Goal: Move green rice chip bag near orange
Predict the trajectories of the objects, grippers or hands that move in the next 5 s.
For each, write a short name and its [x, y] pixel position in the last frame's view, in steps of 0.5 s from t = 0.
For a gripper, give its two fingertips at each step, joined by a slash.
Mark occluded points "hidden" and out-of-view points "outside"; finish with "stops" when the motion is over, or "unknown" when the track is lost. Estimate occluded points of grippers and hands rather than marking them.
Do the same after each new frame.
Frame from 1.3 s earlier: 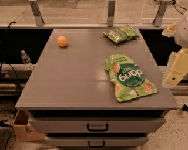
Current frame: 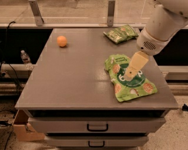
green dang rice chip bag: [129, 78] [129, 78] [129, 79] [128, 78] [125, 74] [121, 70] [118, 67] [112, 62] [101, 55] [95, 52] [91, 49]
robot gripper: [126, 79]/[128, 74] [115, 80]/[117, 69] [111, 78]/[114, 69] [110, 73]/[112, 68] [108, 67]/[110, 62] [105, 63]/[108, 58] [103, 59]/[105, 54] [99, 55]/[101, 51] [90, 50]/[92, 45] [84, 47]/[85, 42] [80, 45]/[81, 40]

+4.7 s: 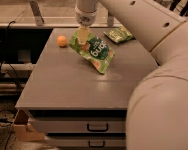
green dang rice chip bag: [93, 50] [90, 49] [88, 49] [85, 47] [83, 46] [82, 45] [82, 45] stops
robot gripper: [82, 46]/[83, 41] [79, 45]/[80, 41] [76, 46]/[77, 41] [73, 45]/[75, 40] [71, 44]/[73, 39] [70, 44]/[72, 39] [70, 44]/[71, 39] [70, 45]/[71, 40] [70, 46]/[71, 40] [69, 48]/[71, 39] [73, 49]/[74, 37]

